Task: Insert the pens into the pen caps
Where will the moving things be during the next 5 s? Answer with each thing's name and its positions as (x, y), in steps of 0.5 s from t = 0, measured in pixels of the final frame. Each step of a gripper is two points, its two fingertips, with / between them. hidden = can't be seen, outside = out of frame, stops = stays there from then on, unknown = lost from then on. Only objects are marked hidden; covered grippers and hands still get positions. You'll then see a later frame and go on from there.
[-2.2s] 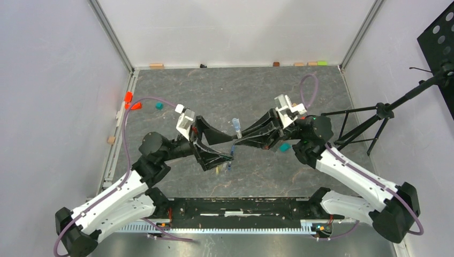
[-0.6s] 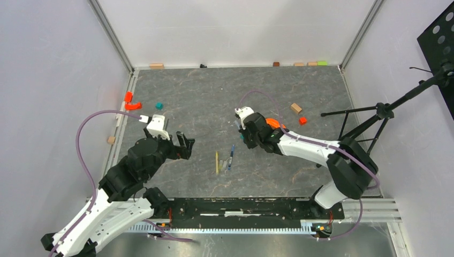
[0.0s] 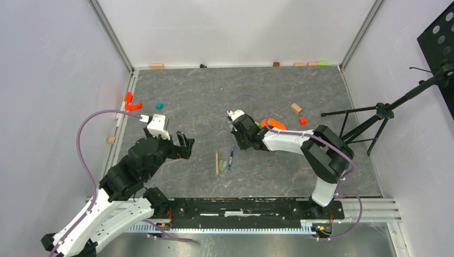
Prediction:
dark blue pen: (231, 157) (231, 157) (231, 157) (231, 157) (231, 157) (231, 157) hidden hidden hidden hidden (238, 141)
robot's left gripper: (173, 135)/(193, 138) (173, 135)/(193, 138) (173, 135)/(193, 139) (174, 136)/(194, 139) (183, 139)/(200, 142) (211, 152)/(220, 155) (225, 164)/(232, 166) (229, 164)/(234, 166) (232, 163)/(232, 163) (229, 162)/(229, 162) (236, 153)/(236, 153)
robot's right gripper: (241, 142)/(241, 142) (238, 142)/(242, 140) (235, 136)/(242, 132) (224, 147)/(234, 144) (232, 147)/(242, 145) (261, 139)/(271, 139) (273, 138)/(284, 138) (273, 139)/(284, 139) (273, 139)/(284, 139) (264, 139)/(275, 137) (249, 150)/(254, 143)

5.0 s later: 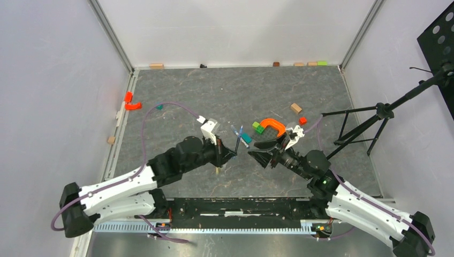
dark blue pen: (238, 141) (241, 141) (243, 141) (244, 143) (242, 144) (236, 150) (231, 155) (230, 152) (234, 148) (252, 138) (271, 131)
robot's left gripper: (236, 152)/(236, 152) (240, 152)/(240, 152) (241, 153)/(241, 153) (243, 154)/(243, 154) (239, 149)/(243, 160) (225, 143)/(233, 158) (236, 148)/(236, 149) (235, 145)/(235, 145) (234, 143)/(239, 149) (216, 145)/(230, 153) (222, 154)/(234, 159)
robot's right gripper: (248, 150)/(254, 144) (246, 154)/(246, 144) (242, 149)/(242, 141) (238, 148)/(237, 145) (235, 147)/(235, 147) (231, 153)/(231, 153) (227, 160)/(227, 160) (227, 165)/(227, 159) (227, 161)/(227, 161) (256, 138)/(256, 138) (270, 138)/(270, 138)

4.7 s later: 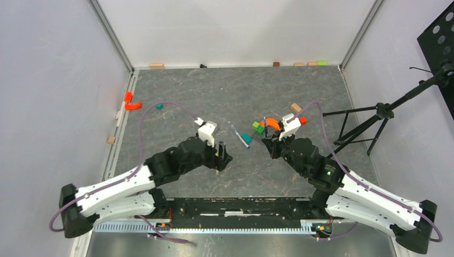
dark blue pen: (266, 131) (274, 132) (279, 133) (278, 135) (277, 135) (276, 136) (275, 137) (275, 138) (272, 137) (264, 139) (252, 143)
robot's left gripper: (217, 150)/(231, 157) (225, 155)/(236, 160) (223, 160)/(231, 163) (223, 162)/(230, 166) (224, 162)/(230, 165) (222, 163)/(228, 165) (221, 163)/(227, 165) (225, 165)/(225, 165) (226, 167)/(226, 167) (229, 147)/(229, 147) (225, 126)/(225, 126)
robot's right gripper: (264, 137)/(264, 137) (272, 139)/(272, 139) (275, 140)/(275, 140) (274, 142)/(274, 142) (273, 143)/(273, 143) (272, 144)/(272, 144) (272, 145)/(272, 145) (271, 145)/(271, 145) (269, 145)/(269, 145) (262, 145)/(262, 145) (249, 150)/(249, 150)

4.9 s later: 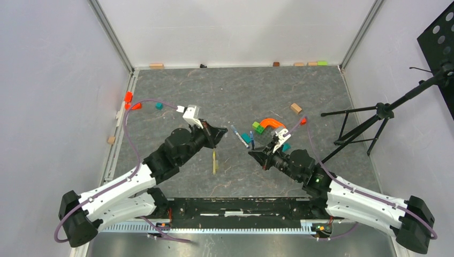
dark blue pen: (253, 143) (246, 142) (240, 143) (233, 143) (233, 143) (233, 142) (233, 142) (232, 141) (230, 139) (229, 136) (230, 131)
robot's left gripper: (226, 128)/(226, 128) (223, 119)/(223, 119) (226, 120)/(226, 120) (228, 122)/(228, 122) (228, 122)/(228, 122) (228, 124)/(228, 124) (229, 126)/(229, 126) (228, 127)/(228, 127) (226, 124)/(226, 124) (224, 122)/(225, 122) (223, 127)/(229, 135)
robot's right gripper: (250, 150)/(250, 150) (243, 150)/(243, 150) (235, 154)/(235, 154) (231, 153)/(231, 153) (231, 152)/(231, 152) (231, 152)/(231, 152) (231, 151)/(231, 151) (231, 150)/(231, 150) (230, 146)/(230, 146) (229, 143)/(229, 143) (230, 137)/(230, 137)

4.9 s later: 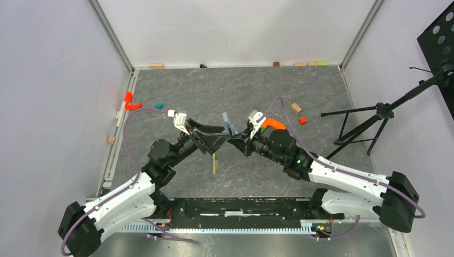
dark blue pen: (230, 131) (230, 131) (230, 133) (230, 133) (229, 135) (231, 140) (234, 131) (238, 120) (241, 121) (241, 134) (244, 129)
clear pen cap: (226, 117) (226, 117) (225, 118) (225, 119) (225, 121) (226, 125) (228, 116) (233, 105) (238, 106) (238, 120) (243, 115)
robot's left gripper: (224, 127)/(230, 134) (220, 120)/(227, 127) (226, 117)/(231, 122) (228, 117)/(230, 120) (228, 120)/(229, 121) (230, 126)/(230, 127) (234, 119)/(234, 120) (236, 105)/(237, 105) (243, 106)/(243, 106) (244, 124)/(244, 125) (247, 136)/(250, 156)
robot's right gripper: (229, 137)/(229, 137) (229, 137)/(229, 137) (228, 139)/(228, 139) (228, 139)/(228, 139) (228, 140)/(228, 140) (229, 144)/(229, 144) (232, 137)/(232, 137) (241, 124)/(241, 124) (241, 125)/(241, 125) (238, 140)/(238, 140) (239, 133)/(239, 133)

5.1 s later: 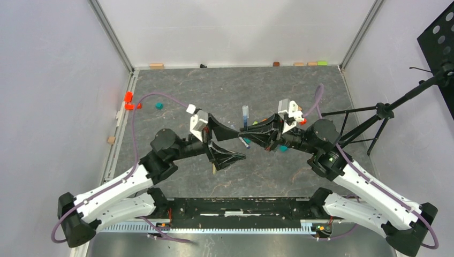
dark blue pen: (245, 126) (251, 123) (249, 133) hidden hidden hidden (247, 155) stops
clear pen cap: (245, 111) (248, 108) (243, 120) (239, 134) (237, 143) stops
robot's left gripper: (241, 134)/(245, 154) (189, 129)/(205, 135) (153, 141)/(172, 143) (152, 144)/(171, 146) (152, 144)/(171, 146) (152, 144)/(171, 146) (182, 145)/(202, 149) (208, 152)/(220, 155) (212, 154)/(219, 155) (213, 156)/(216, 156) (214, 155)/(214, 155)
robot's right gripper: (240, 129)/(240, 129) (251, 127)/(251, 127) (252, 138)/(252, 138) (250, 155)/(250, 155) (249, 159)/(251, 158) (248, 160)/(252, 157) (251, 149)/(260, 143) (266, 153)/(276, 148) (269, 155)/(280, 150) (269, 155)/(279, 150) (265, 155)/(274, 150)

